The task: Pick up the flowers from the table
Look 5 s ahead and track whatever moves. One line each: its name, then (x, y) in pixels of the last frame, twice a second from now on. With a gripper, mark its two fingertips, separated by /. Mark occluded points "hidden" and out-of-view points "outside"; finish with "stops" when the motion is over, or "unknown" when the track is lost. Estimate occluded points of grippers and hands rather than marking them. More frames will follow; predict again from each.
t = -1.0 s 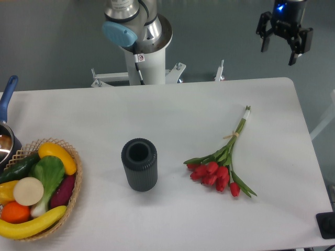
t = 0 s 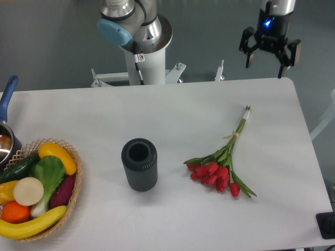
gripper: (278, 76)/(249, 66) (260, 101)/(230, 93) (251, 129)/(222, 119) (248, 142)/(220, 133) (236, 150)/(210, 140) (236, 153)/(212, 142) (237, 152)/(213, 141) (232, 152)/(213, 143) (229, 151)/(220, 147) (230, 151)/(223, 147) (240, 155)/(232, 152)

